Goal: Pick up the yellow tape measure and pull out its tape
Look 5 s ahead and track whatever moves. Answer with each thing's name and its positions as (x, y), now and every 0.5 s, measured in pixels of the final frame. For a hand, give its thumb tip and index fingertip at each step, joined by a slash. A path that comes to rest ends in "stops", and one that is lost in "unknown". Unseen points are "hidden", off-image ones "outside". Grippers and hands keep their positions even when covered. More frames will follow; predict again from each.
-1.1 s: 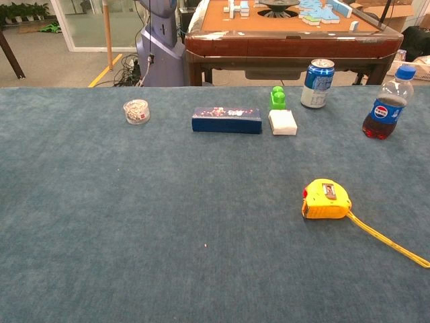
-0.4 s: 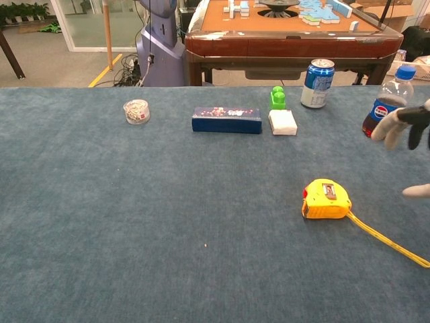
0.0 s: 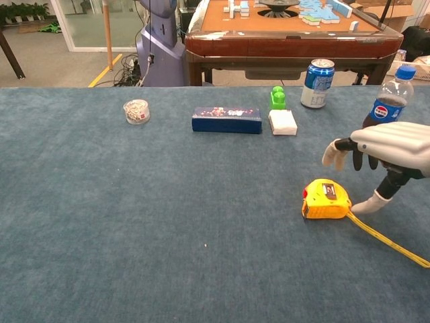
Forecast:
yellow tape measure: (327, 200) (326, 200) (323, 199) (273, 161) (213, 125) (177, 118) (163, 118) (156, 116) (149, 120) (150, 121) (153, 122)
left robot hand: outside outside outside outside (63, 121)/(63, 60) (108, 121)/(103, 66) (124, 126)/(115, 73) (129, 124)/(119, 74) (131, 124)/(119, 76) (127, 124)/(115, 76) (121, 121)/(108, 74)
right robot hand: (353, 209)/(325, 164) (337, 218)/(312, 176) (327, 215)/(308, 183) (276, 176)/(262, 144) (215, 141)/(208, 108) (177, 134)/(177, 100) (162, 134)/(165, 100) (153, 132)/(160, 98) (146, 135)/(153, 102) (147, 137)/(153, 103) (150, 137)/(157, 104)

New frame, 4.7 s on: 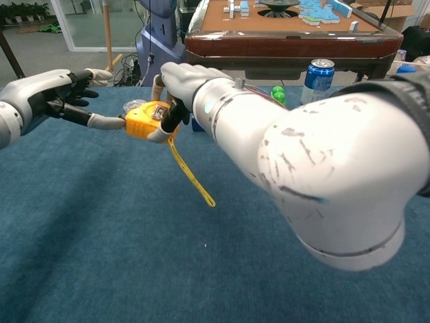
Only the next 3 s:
yellow tape measure: (151, 121) (155, 122) (157, 123) (158, 122) (160, 120) (171, 122) (186, 124)
left robot hand: (124, 123)/(112, 75) (118, 120)/(105, 74) (112, 117)/(107, 83) (108, 113)/(109, 101) (106, 110)/(106, 108) (94, 107)/(95, 105) (78, 106)/(81, 103)
right robot hand: (148, 137)/(155, 104) (152, 137)/(158, 104) (154, 138)/(160, 105) (155, 136)/(161, 104) (157, 135)/(163, 103) (169, 136)/(173, 104) (185, 139)/(187, 106)

